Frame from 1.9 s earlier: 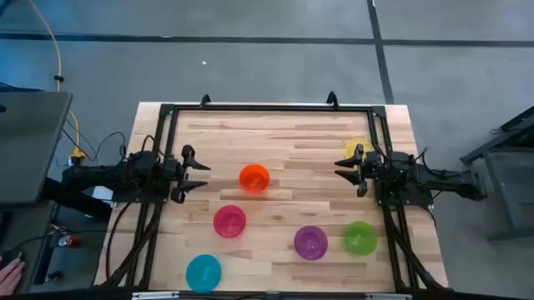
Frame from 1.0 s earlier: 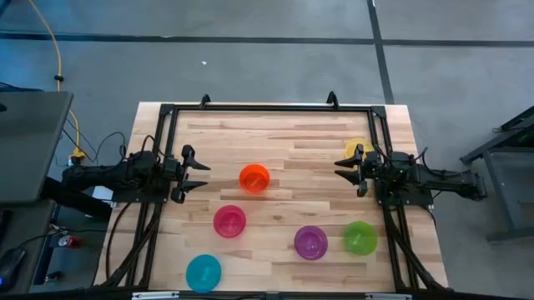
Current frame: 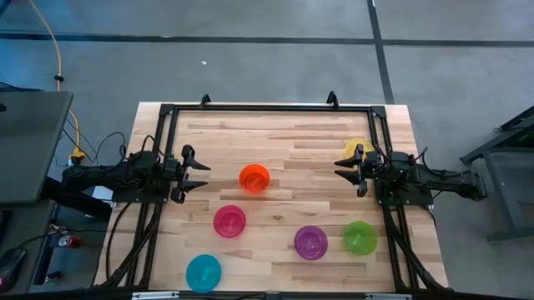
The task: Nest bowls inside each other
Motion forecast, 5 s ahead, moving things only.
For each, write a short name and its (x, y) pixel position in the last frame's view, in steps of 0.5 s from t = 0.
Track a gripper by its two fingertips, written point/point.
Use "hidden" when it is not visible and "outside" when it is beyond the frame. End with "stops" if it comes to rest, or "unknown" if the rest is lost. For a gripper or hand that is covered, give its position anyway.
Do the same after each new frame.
robot's left gripper: (210, 170)/(208, 182) (210, 170)/(206, 180) (209, 159)/(207, 167) (209, 155)/(207, 161) (209, 159)/(207, 165) (210, 162)/(208, 168) stops
robot's right gripper: (334, 171)/(334, 164) (334, 171)/(334, 164) (335, 169)/(334, 163) (335, 170)/(333, 167) (335, 164)/(334, 163) (341, 157)/(338, 157) (349, 143)/(351, 144) (364, 141)/(371, 138) (365, 140)/(371, 137) (360, 139)/(365, 136) (364, 142)/(370, 138)

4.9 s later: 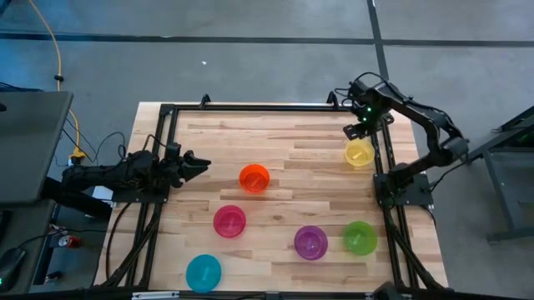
yellow bowl: (359, 152) (359, 152) (359, 152) (358, 152) (358, 152) (351, 153) (339, 154) (332, 155) stops
robot's right gripper: (361, 140)/(367, 137) (361, 141)/(368, 138) (352, 153)/(358, 151) (342, 153)/(348, 152) (341, 156)/(348, 155) (339, 156)/(339, 155) (323, 162)/(324, 161) (314, 162)/(320, 160) (323, 151)/(329, 148) (339, 148)/(345, 145) (340, 151)/(345, 148)

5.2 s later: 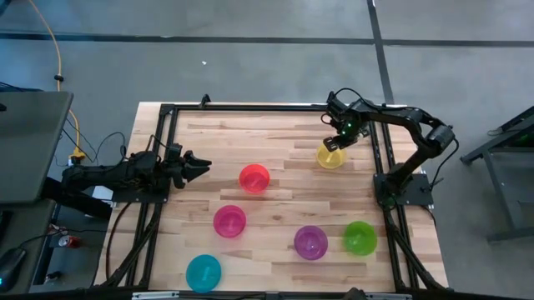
yellow bowl: (330, 155) (316, 154) (302, 148) (277, 155) (257, 174) (256, 179) (258, 178) stops
robot's left gripper: (211, 163)/(210, 168) (211, 163)/(210, 168) (211, 158)/(211, 165) (216, 163)/(217, 173) (217, 166)/(219, 175) (216, 164)/(219, 173) (216, 164)/(219, 172) (216, 163)/(219, 172) (217, 169)/(219, 177) (211, 198)/(210, 204) (215, 198)/(216, 205)
robot's right gripper: (340, 149)/(341, 148) (328, 151)/(328, 151) (312, 143)/(312, 143) (285, 148)/(285, 148) (267, 166)/(267, 166) (266, 169)/(266, 169) (270, 166)/(270, 166) (269, 168)/(271, 167) (272, 168)/(275, 164) (268, 151)/(270, 147) (281, 120)/(283, 115)

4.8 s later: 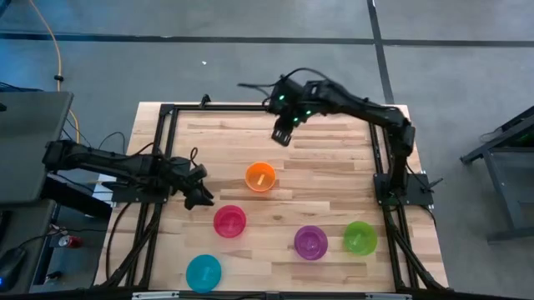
pink bowl: (229, 221) (229, 221) (229, 221) (230, 218) (241, 200) (250, 176) (259, 174) stops
robot's left gripper: (213, 199)/(214, 205) (220, 202)/(222, 211) (224, 205)/(227, 214) (226, 206)/(227, 206) (238, 190)/(238, 190) (245, 157)/(245, 157) (254, 163)/(254, 163) (256, 162)/(256, 162) (254, 157)/(258, 164) (235, 168)/(237, 179) (231, 168)/(232, 179)
robot's right gripper: (275, 130)/(277, 125) (290, 108)/(292, 103) (297, 103)/(299, 98) (297, 103)/(299, 98) (300, 106)/(303, 101) (303, 108)/(305, 104) (303, 109)/(305, 104) (303, 110)/(306, 105) (304, 112)/(306, 107) (310, 147)/(311, 142) (327, 197)/(327, 191)

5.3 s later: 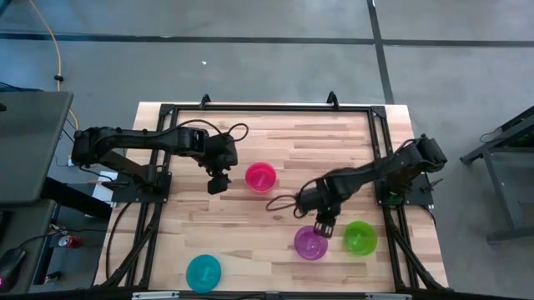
purple bowl: (310, 242) (310, 242) (310, 242) (310, 242) (310, 242) (308, 239) (301, 226) (290, 201) (276, 174) (269, 171) (264, 174)
robot's left gripper: (230, 170)/(230, 182) (227, 160)/(227, 171) (222, 150)/(222, 162) (221, 150)/(222, 162) (221, 150)/(222, 162) (221, 151)/(223, 162) (220, 150)/(222, 162) (215, 147)/(216, 159) (206, 138)/(208, 151) stops
robot's right gripper: (326, 223)/(327, 218) (317, 236)/(321, 227) (316, 232)/(321, 225) (314, 230)/(317, 223) (315, 231)/(319, 225) (316, 227)/(317, 227) (310, 218)/(310, 218) (299, 184)/(299, 184) (286, 161)/(286, 161) (276, 164)/(276, 164) (274, 168)/(274, 168)

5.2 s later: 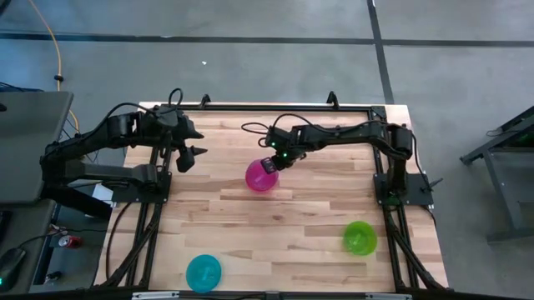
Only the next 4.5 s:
blue bowl: (204, 273) (204, 273) (204, 273) (204, 273) (204, 273) (204, 273) (204, 273) (206, 269) (209, 264) (231, 236)
robot's left gripper: (203, 137)/(207, 149) (203, 137)/(207, 149) (203, 137)/(207, 149) (204, 157)/(205, 168) (202, 203)/(199, 213) (203, 224)/(201, 235) (206, 248)/(205, 260) (206, 250)/(206, 261) (211, 250)/(211, 250) (232, 224)/(232, 224)
robot's right gripper: (274, 169)/(274, 169) (282, 175)/(282, 175) (279, 176)/(280, 175) (278, 173)/(283, 169) (285, 186)/(286, 179) (306, 179)/(307, 171) (334, 180)/(335, 172) (346, 192)/(346, 184) (358, 204)/(359, 198) (375, 228)/(377, 221)

